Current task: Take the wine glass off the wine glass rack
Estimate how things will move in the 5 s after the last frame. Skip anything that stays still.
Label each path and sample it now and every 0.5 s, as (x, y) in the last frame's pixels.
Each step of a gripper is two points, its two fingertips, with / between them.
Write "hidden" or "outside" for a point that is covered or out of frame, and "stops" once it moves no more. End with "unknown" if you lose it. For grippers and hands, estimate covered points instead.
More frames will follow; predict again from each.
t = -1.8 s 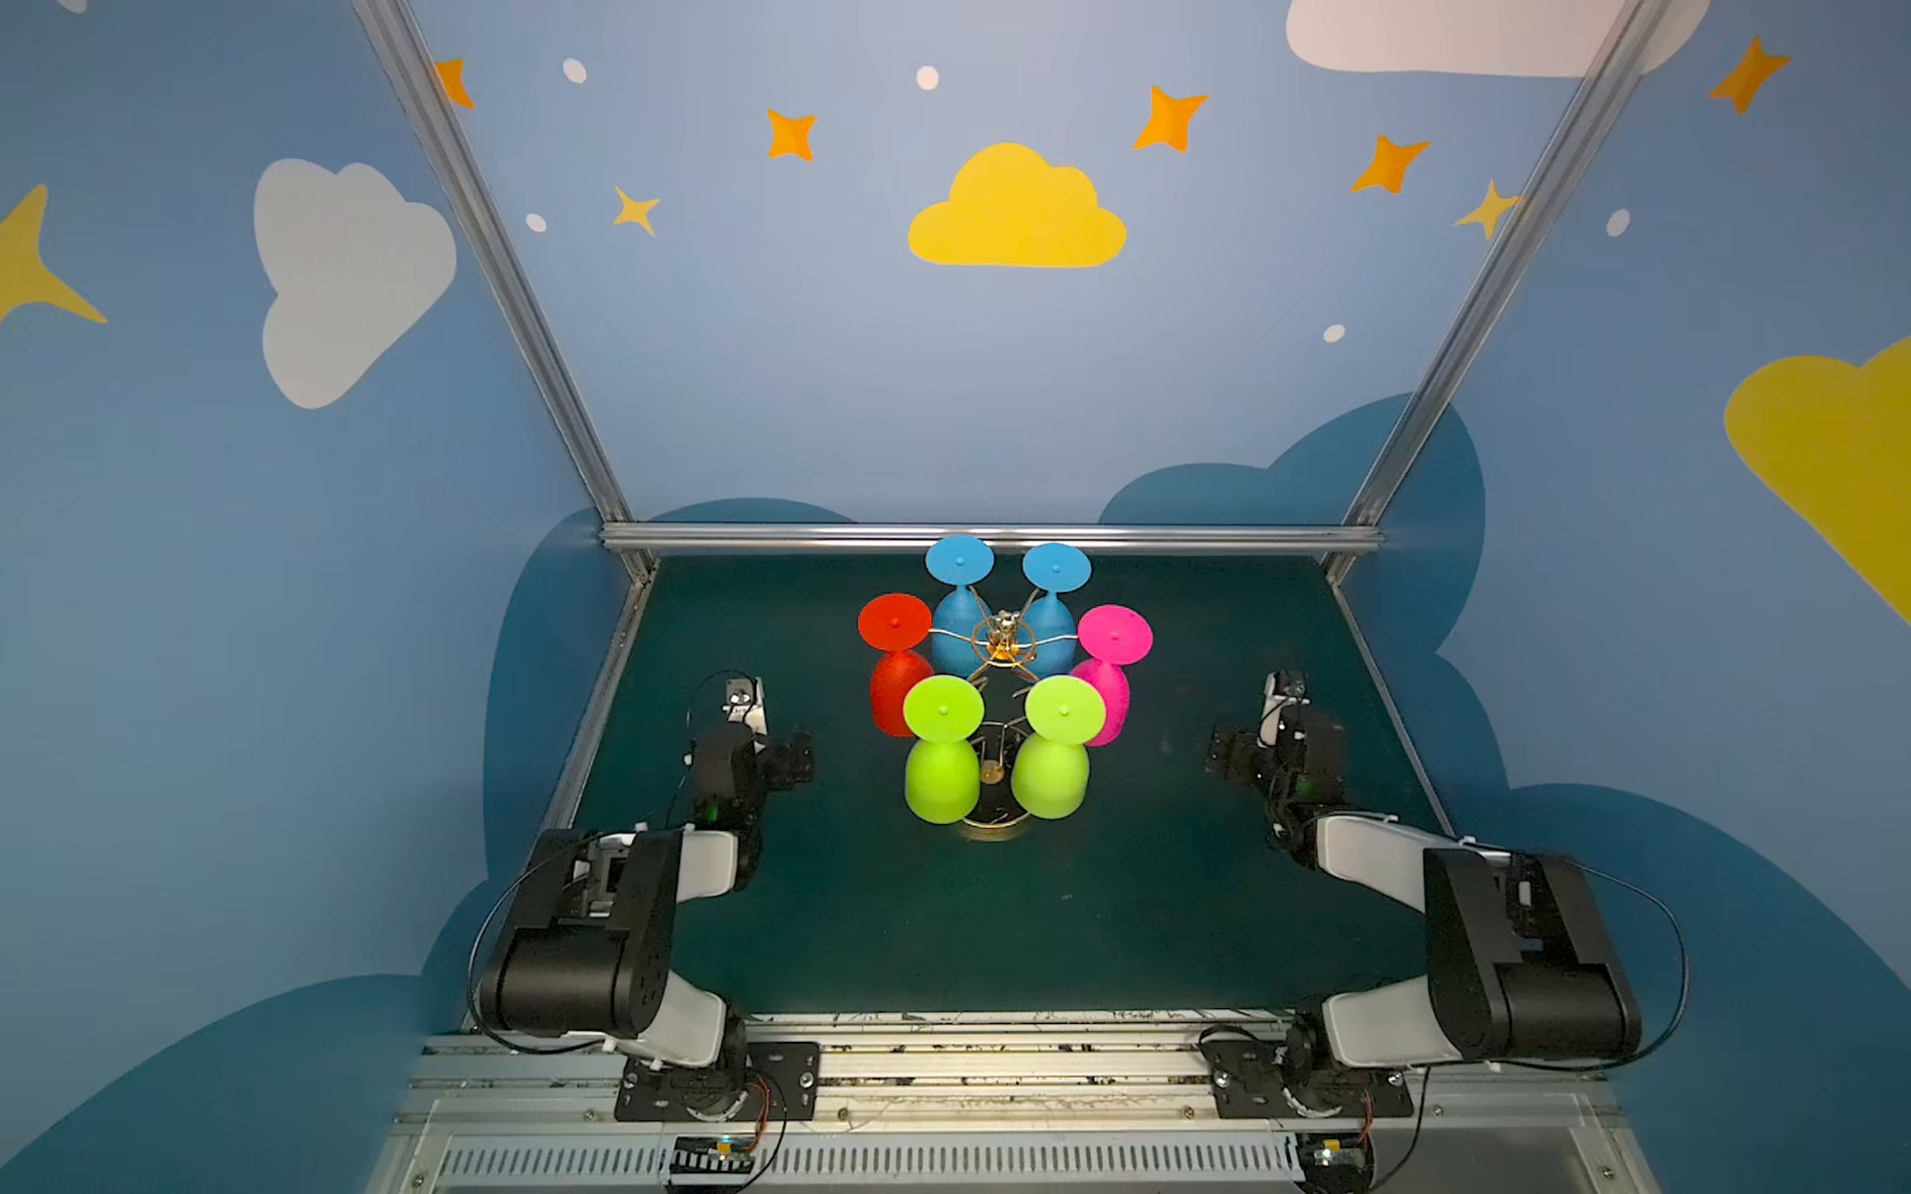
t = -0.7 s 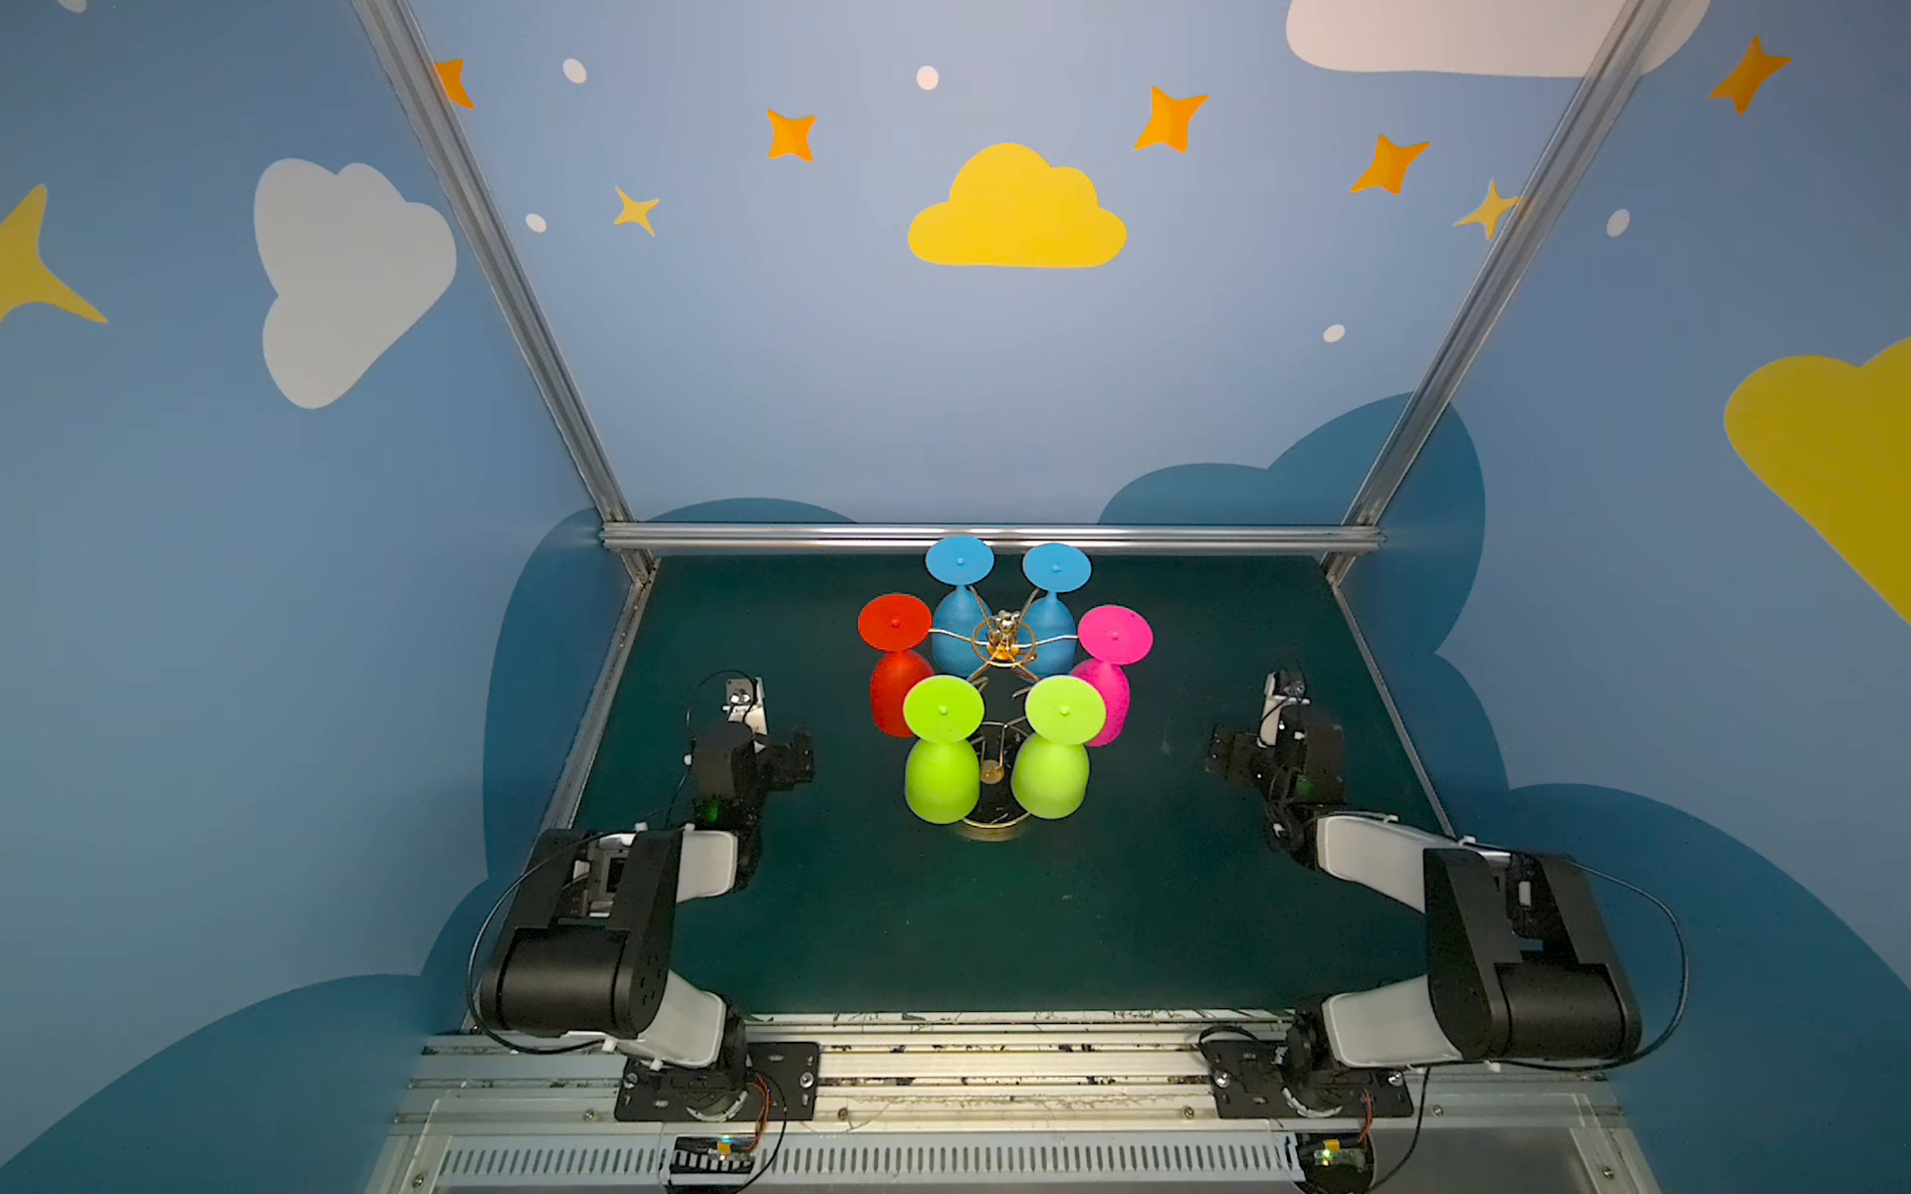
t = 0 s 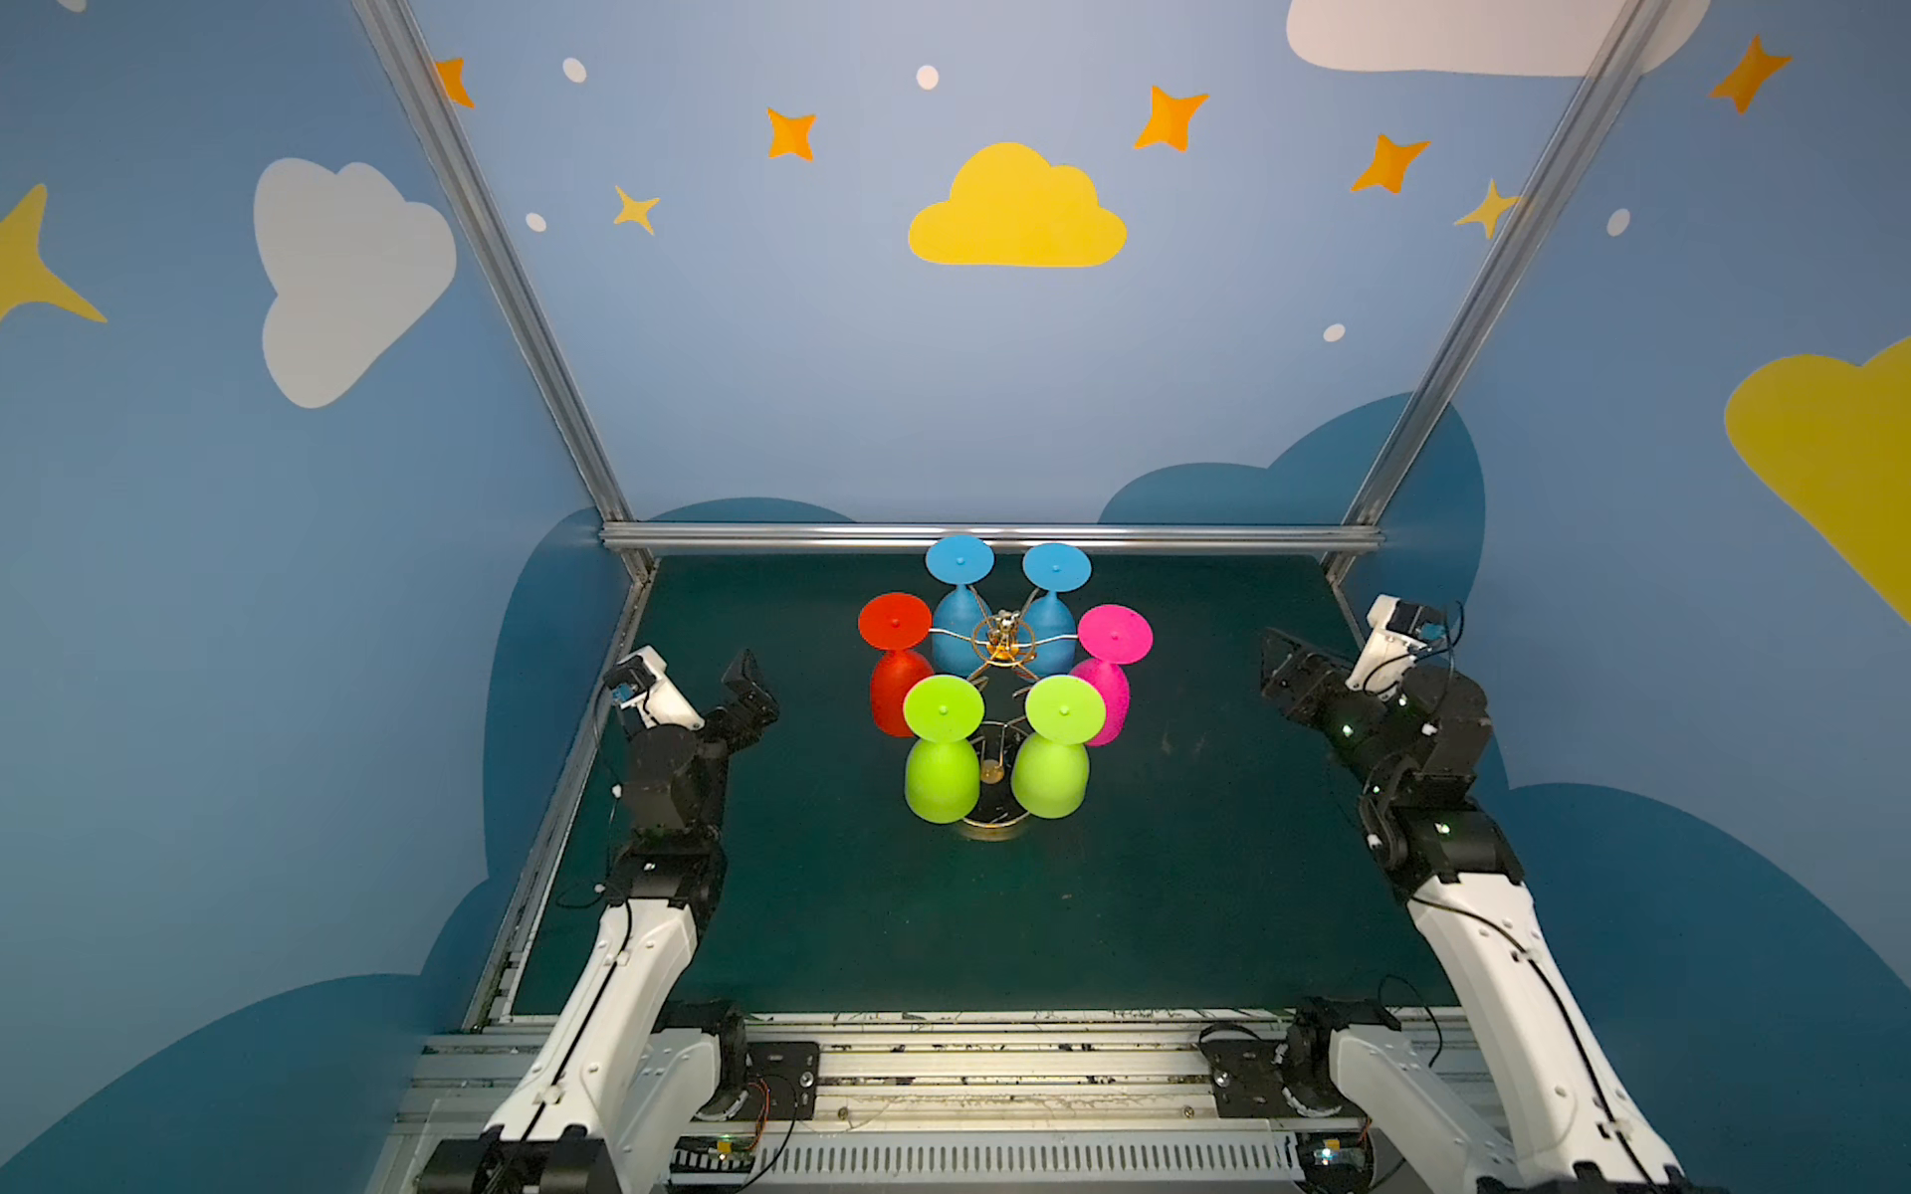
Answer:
right gripper: (1269, 630)/(1260, 666) (1183, 627)/(1191, 648) (1151, 621)/(1158, 640) (1130, 618)/(1136, 634) (1129, 620)/(1132, 630) (1134, 614)/(1136, 623) (1138, 609)/(1141, 618) (1114, 615)/(1117, 624) (1096, 621)/(1099, 630) (1099, 631)/(1102, 640) (1110, 641)/(1112, 650)

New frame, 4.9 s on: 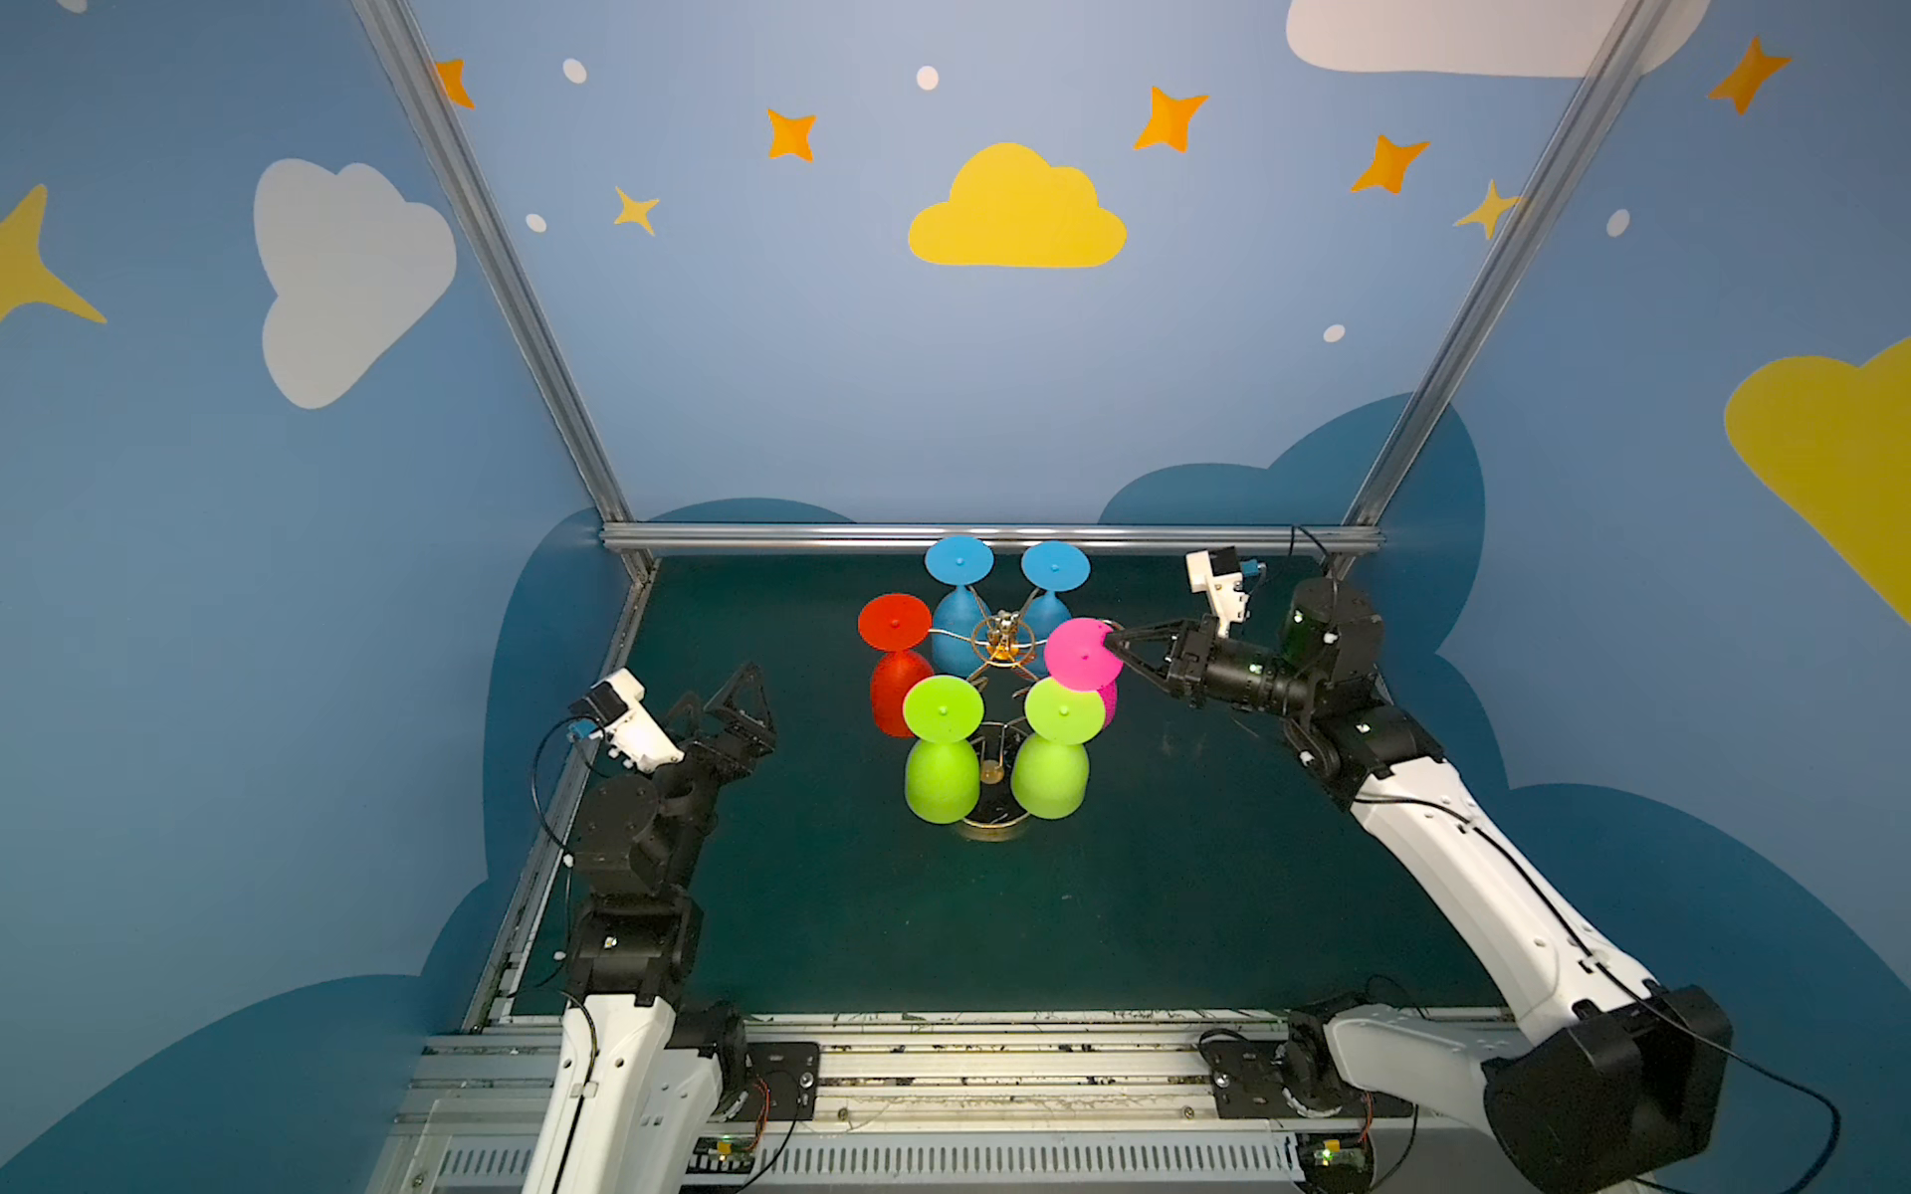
pink wine glass: (1084, 669) (1124, 677) (1164, 685) (1192, 667) (1200, 609) (1176, 601) (1153, 593) (1129, 585) (1106, 576) (1082, 568) (1072, 563)
left gripper: (749, 663)/(758, 687) (770, 640)/(777, 664) (791, 617)/(795, 641) (852, 597)/(858, 621) (973, 582)/(988, 606) (993, 571)/(1008, 597) (1013, 560)/(1028, 588) (1033, 549)/(1048, 579) (1048, 564)/(1058, 585) (1062, 578)/(1068, 591) (1063, 562)/(1065, 572)
right gripper: (1102, 639)/(1105, 648) (1141, 648)/(1143, 657) (1180, 657)/(1181, 666) (1209, 645)/(1209, 654) (1224, 600)/(1224, 609) (1202, 598)/(1202, 607) (1180, 596)/(1180, 605) (1158, 594)/(1158, 603) (1132, 581)/(1132, 590) (1106, 568)/(1106, 577) (1136, 567)/(1112, 595)

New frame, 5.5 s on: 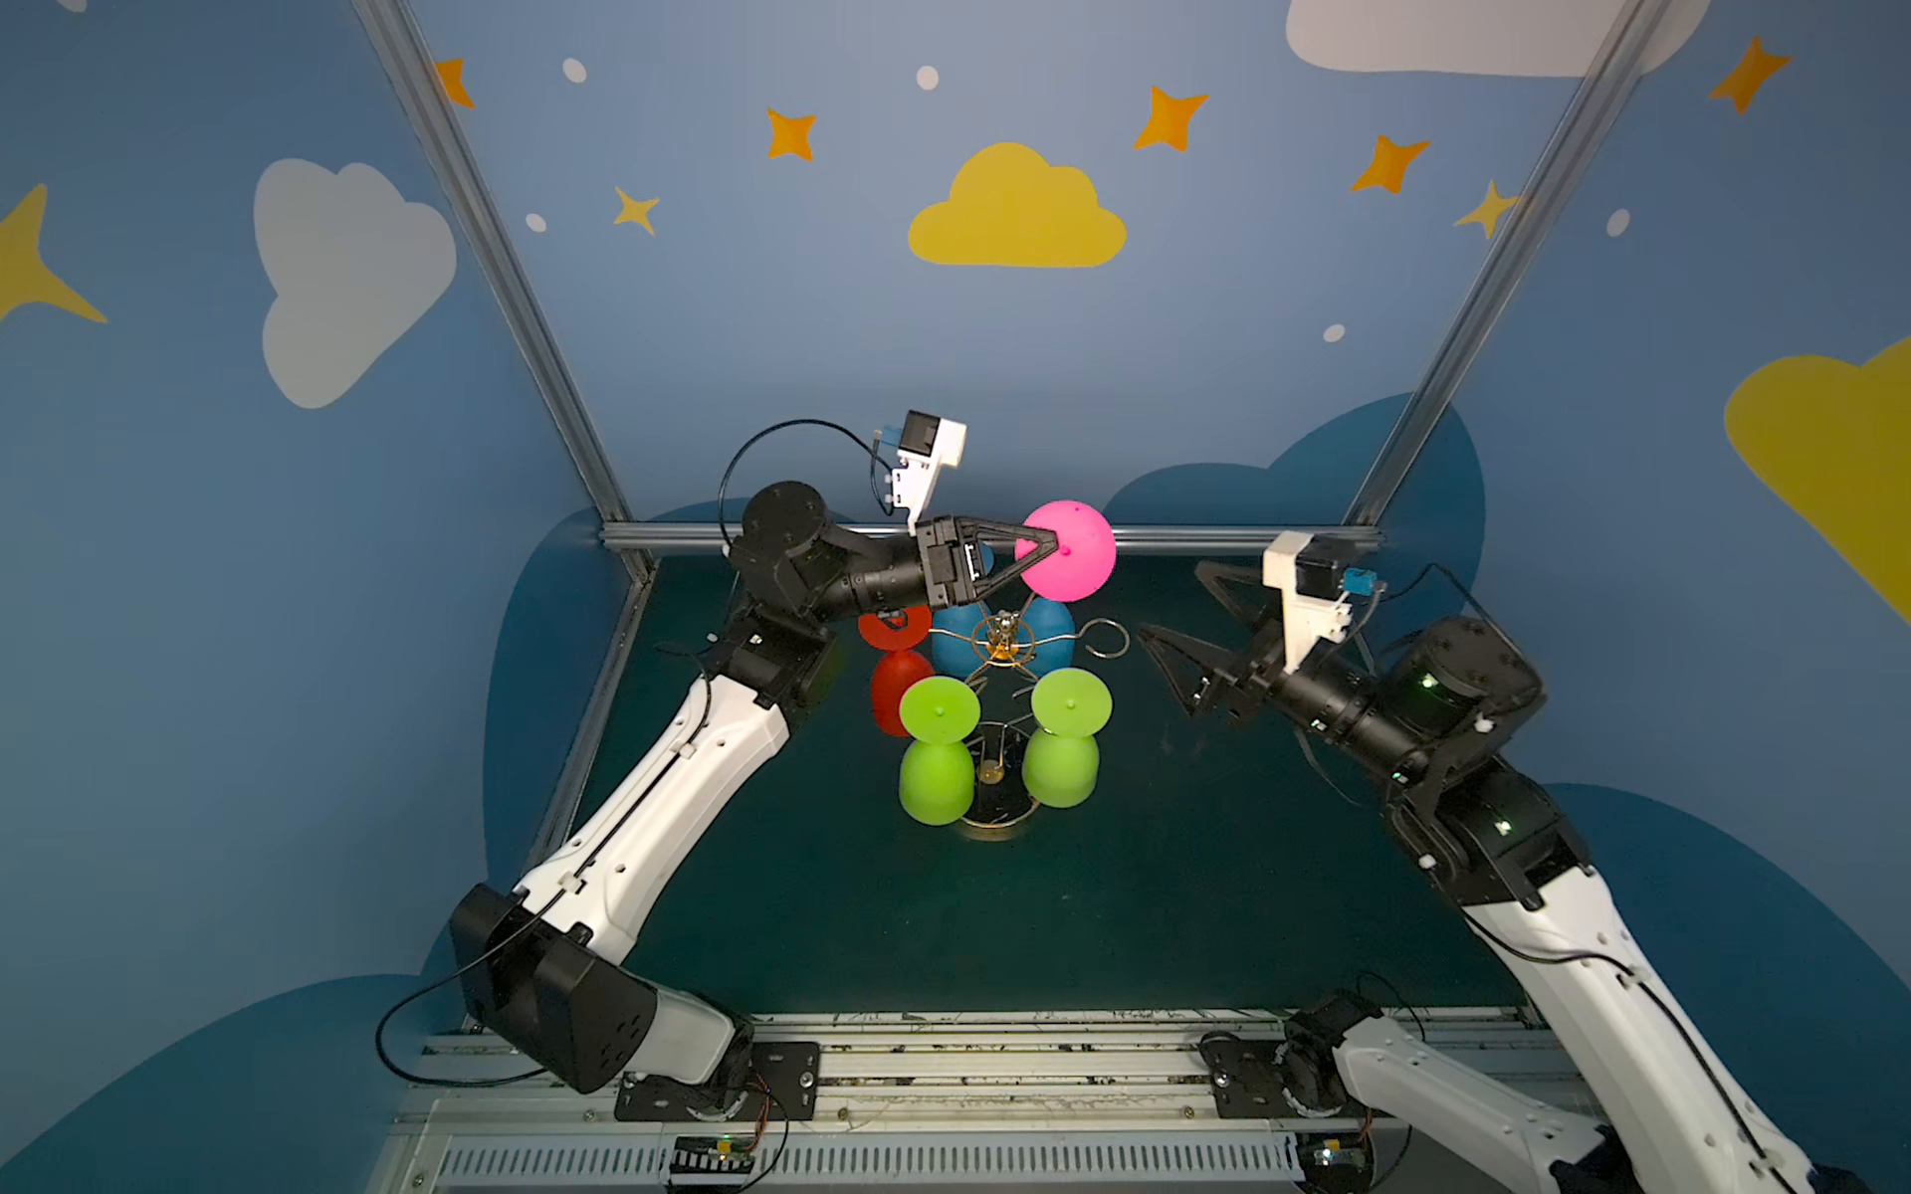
pink wine glass: (1066, 552) (1066, 549) (1066, 543) (1065, 540) (1074, 535) (1143, 519) (1146, 554) (1121, 579) (1098, 592) stops
left gripper: (1057, 534)/(1057, 546) (1054, 528)/(1054, 540) (1051, 519)/(1051, 531) (1047, 512)/(1047, 524) (1038, 503)/(1038, 514) (1014, 494)/(1032, 512) (1011, 494)/(1048, 544) (1029, 501)/(1060, 560) (1048, 513)/(1069, 559) (1051, 521)/(1061, 543) (1035, 513)/(1039, 522)
right gripper: (1197, 567)/(1135, 627) (1150, 534)/(1084, 615) (1117, 528)/(1051, 594) (1105, 514)/(1045, 591) (1109, 513)/(1044, 588) (1176, 509)/(1104, 579) (1181, 548)/(1115, 601) (1156, 575)/(1096, 622) (1130, 591)/(1076, 638) (1121, 598)/(1069, 641) (1152, 590)/(1098, 629)

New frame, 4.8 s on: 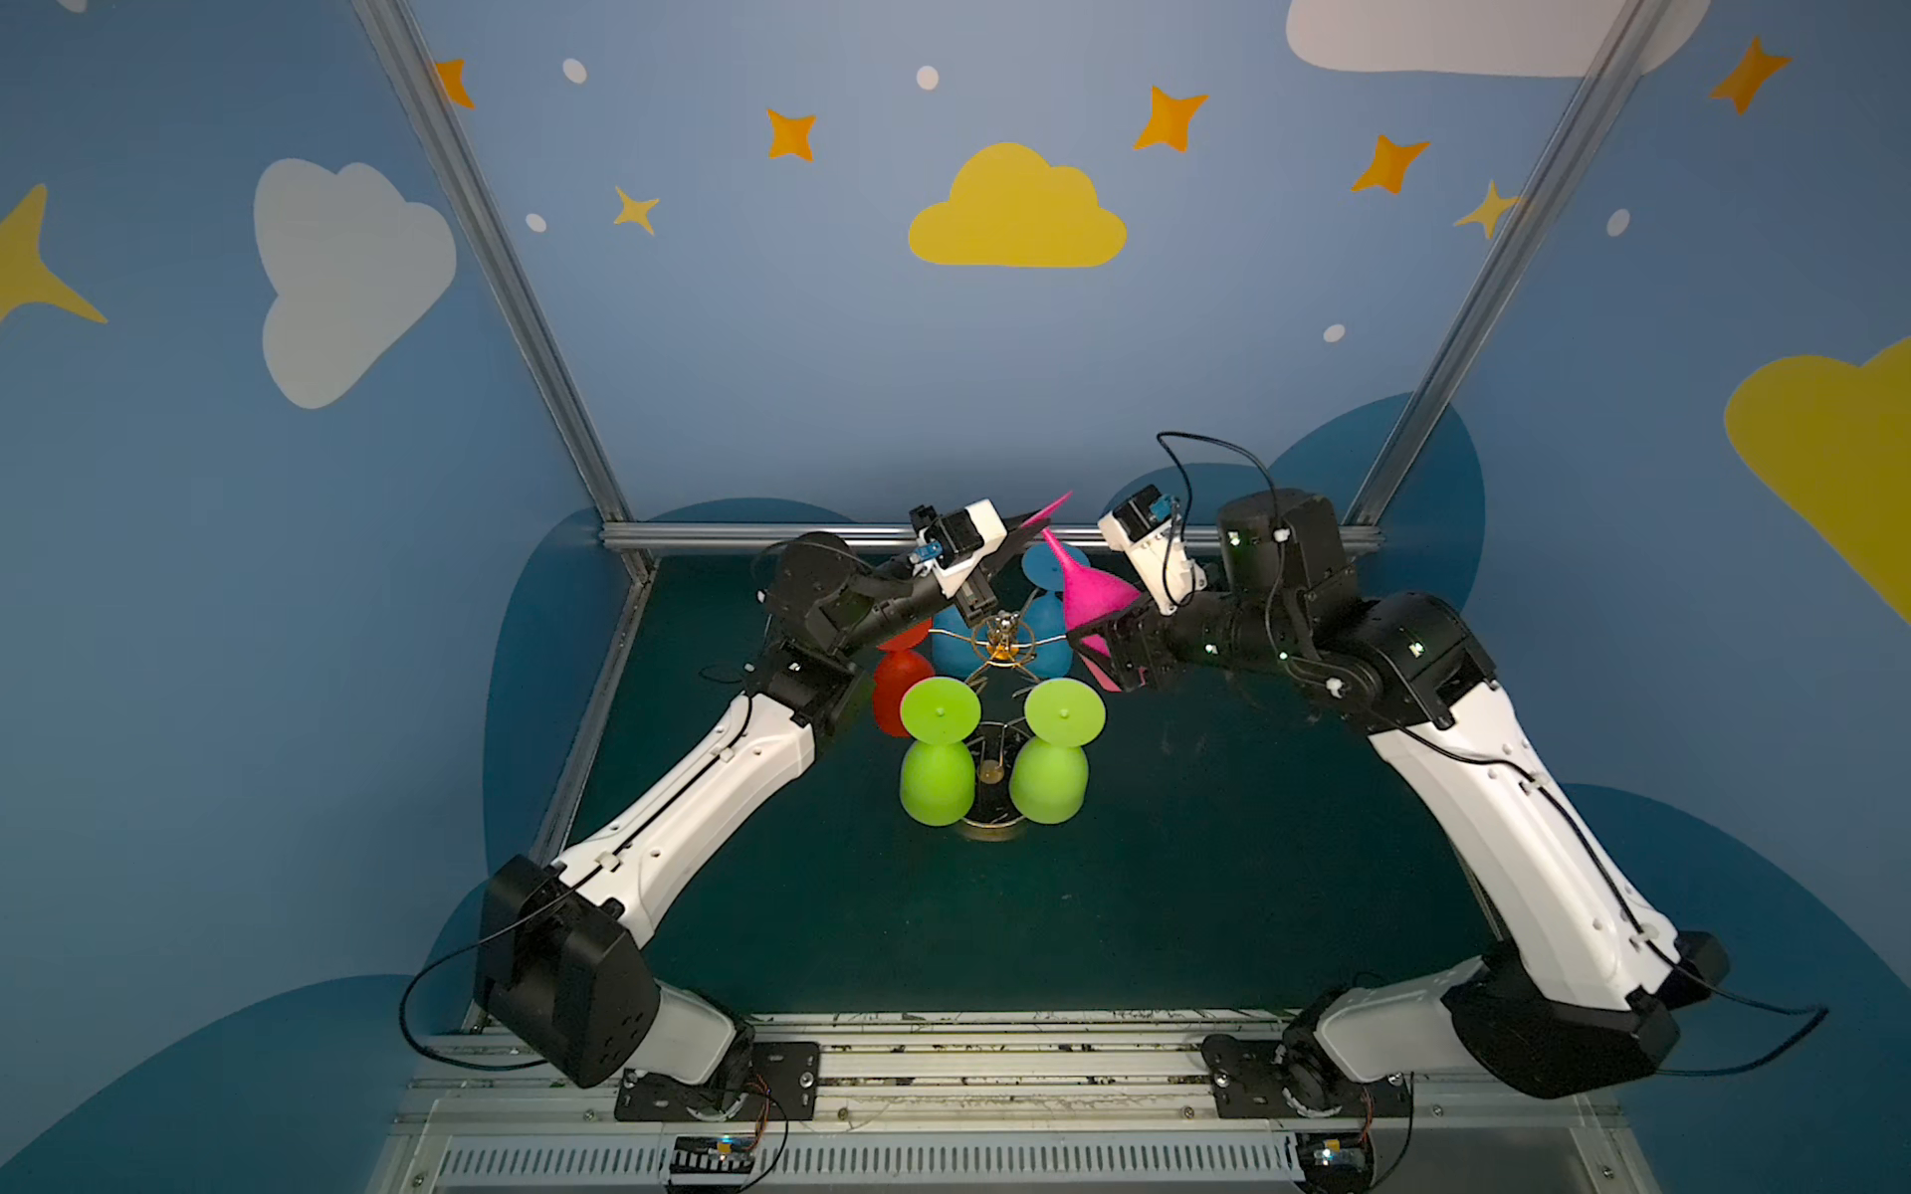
pink wine glass: (1090, 591) (1092, 574) (1096, 561) (1087, 569) (1099, 559) (1162, 536) (1254, 564) (1238, 594) (1187, 604) (1167, 620) (1158, 627)
left gripper: (1042, 519)/(1048, 528) (1024, 503)/(1026, 513) (1009, 490)/(1009, 501) (1006, 502)/(1006, 514) (986, 499)/(1001, 514) (897, 479)/(967, 505) (744, 550)/(824, 554) (667, 597)/(750, 590) stops
right gripper: (1123, 594)/(1069, 636) (1196, 584)/(1142, 618) (1245, 570)/(1191, 600) (1162, 569)/(1151, 581) (1172, 561)/(1166, 573) (1227, 548)/(1221, 560) (1317, 576)/(1311, 588) (1282, 583)/(1277, 598) (1215, 567)/(1213, 583) (1188, 579)/(1188, 594) (1179, 579)/(1179, 594)

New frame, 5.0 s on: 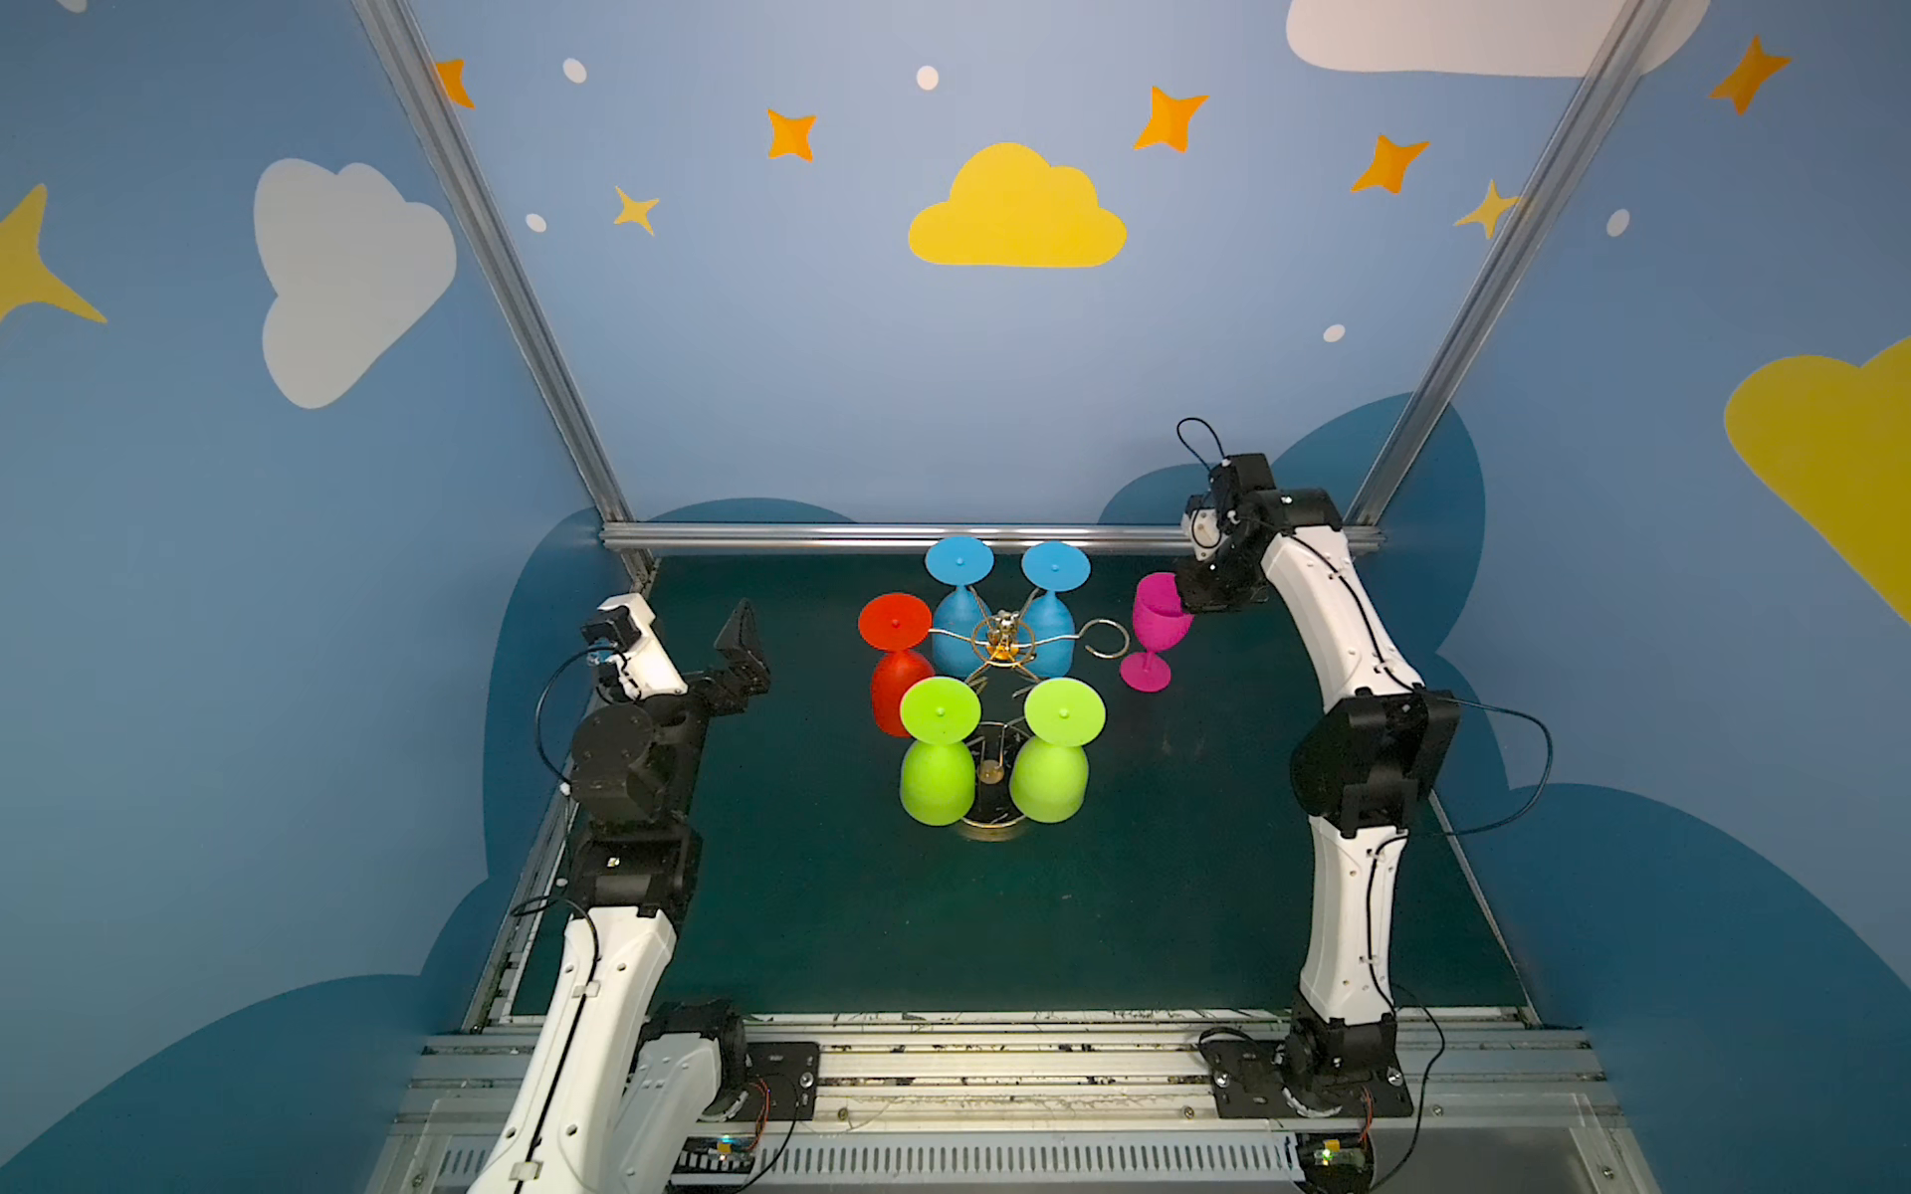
green wine glass: (1054, 752) (1054, 752) (1054, 752) (1054, 752) (1054, 752) (1056, 749) (1065, 732) (1062, 720) (1059, 708) stops
right gripper: (1179, 579)/(1179, 594) (1212, 540)/(1203, 567) (1218, 624)/(1221, 639) (1147, 693)/(1153, 704) (1102, 704)/(1108, 718) (1081, 702)/(1084, 711) (1083, 690)/(1086, 699) (1079, 678)/(1081, 687) (1075, 666)/(1076, 675) stops

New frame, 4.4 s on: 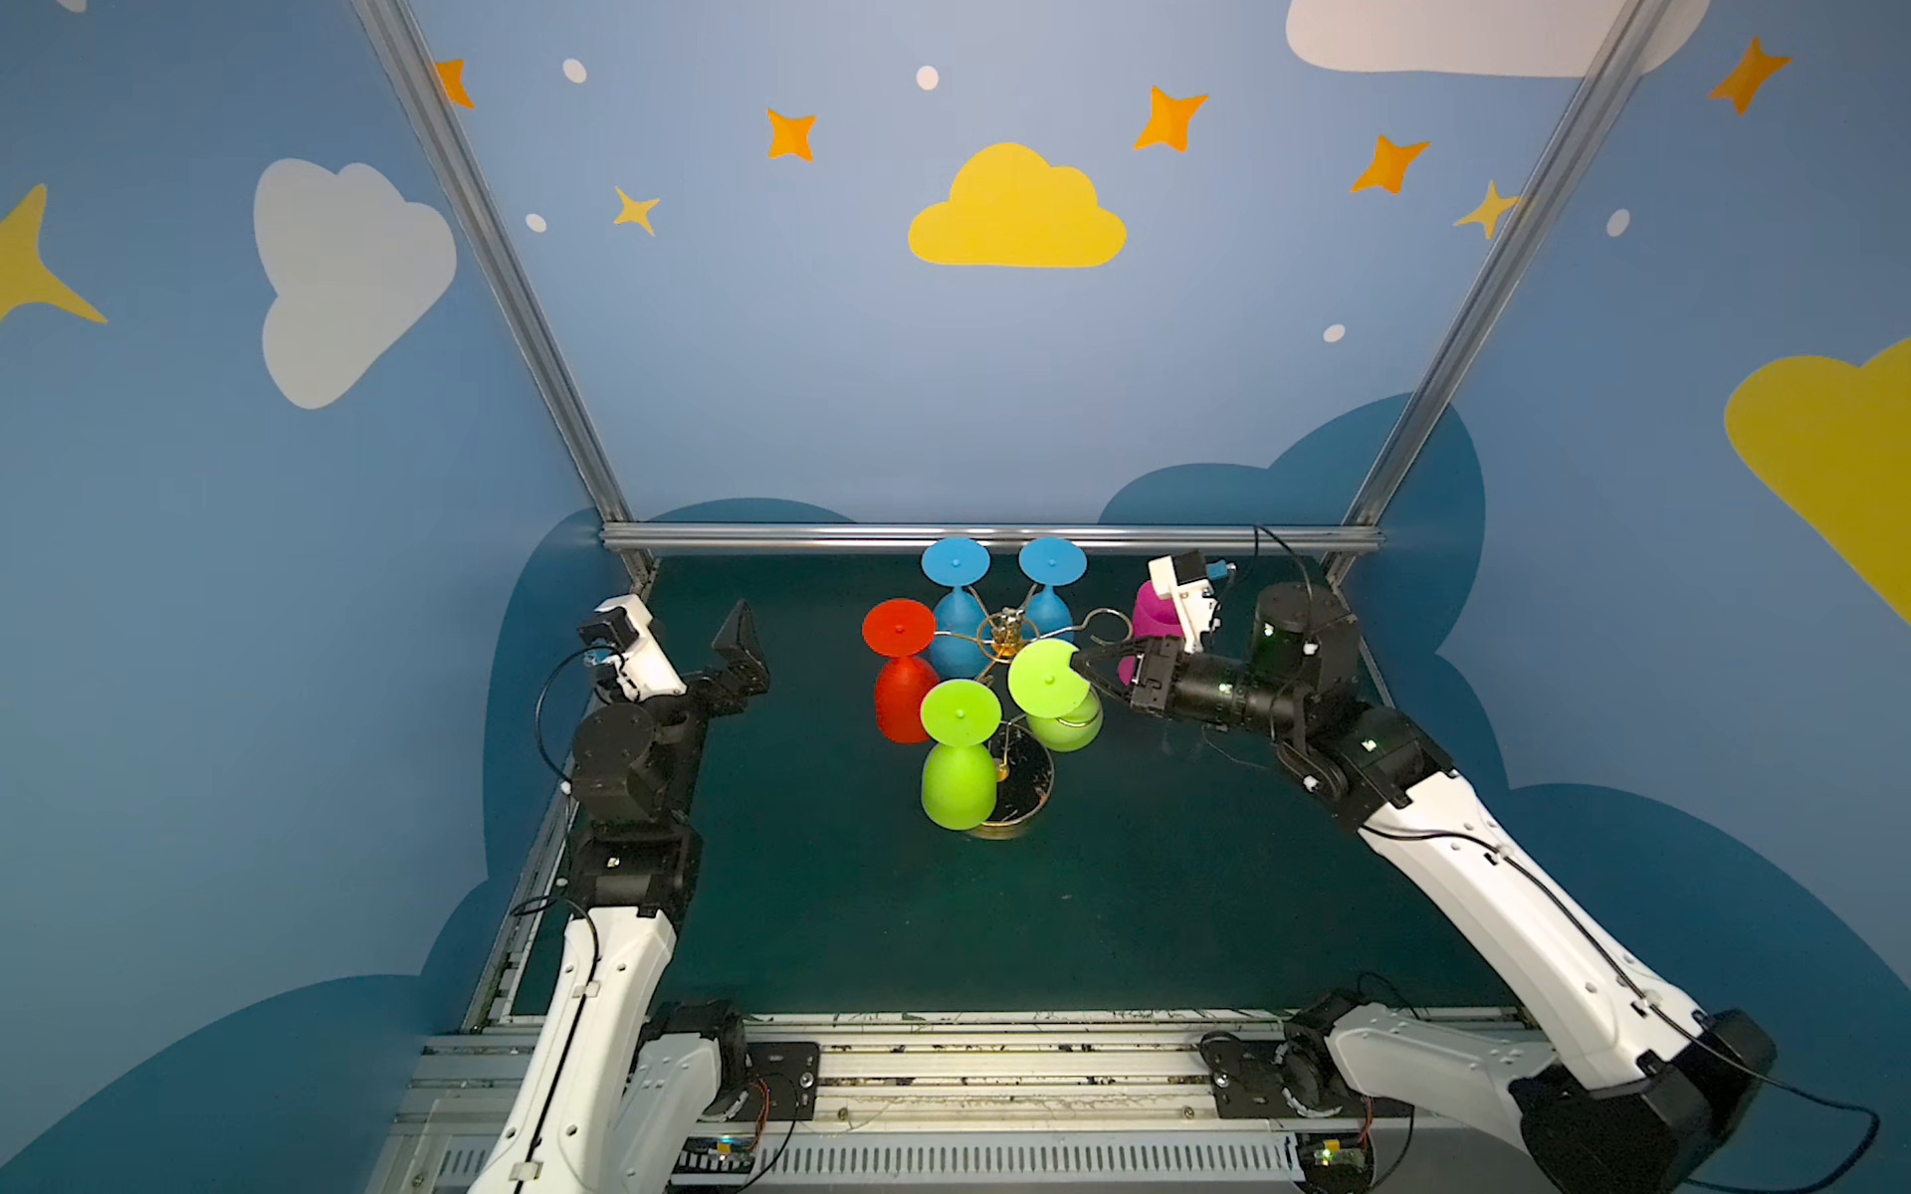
green wine glass: (1057, 698) (1052, 706) (1047, 713) (1058, 735) (1098, 759) (1163, 749) (1141, 676) (1120, 603) (1088, 575) (1051, 579) (1051, 573)
left gripper: (660, 606)/(744, 597) (660, 606)/(744, 597) (660, 606)/(744, 597) (660, 606)/(744, 597) (659, 606)/(743, 597) (681, 600)/(759, 595) (802, 573)/(853, 586) (922, 545)/(948, 577) (995, 551)/(1005, 580) (1036, 579)/(1039, 591) (1036, 576)/(1039, 585)
right gripper: (1072, 657)/(1072, 666) (1064, 667)/(1066, 676) (1057, 677)/(1059, 686) (1064, 699)/(1067, 708) (1105, 727)/(1105, 736) (1173, 721)/(1173, 730) (1154, 656)/(1154, 665) (1136, 590)/(1136, 599) (1104, 565)/(1105, 574) (1063, 567)/(1066, 576) (1066, 561)/(1066, 570)

